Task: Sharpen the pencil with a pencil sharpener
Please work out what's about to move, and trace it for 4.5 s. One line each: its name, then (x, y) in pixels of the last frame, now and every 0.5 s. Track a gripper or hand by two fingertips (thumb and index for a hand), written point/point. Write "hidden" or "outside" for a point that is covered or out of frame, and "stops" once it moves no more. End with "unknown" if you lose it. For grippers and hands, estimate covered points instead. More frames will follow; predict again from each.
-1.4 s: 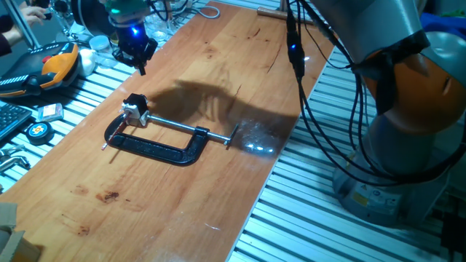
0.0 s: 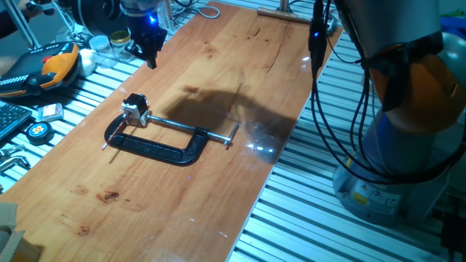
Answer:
human hand: (36, 7)/(44, 3) (40, 11)/(47, 7) (43, 15)/(51, 12) (44, 16)/(52, 13) (43, 13)/(50, 11) stops
gripper: (152, 67)/(152, 67) (151, 68)/(151, 68) (151, 68)/(151, 68) (151, 68)/(151, 68) (154, 63)/(154, 63) (157, 61)/(157, 61) (159, 59)/(159, 59) stops

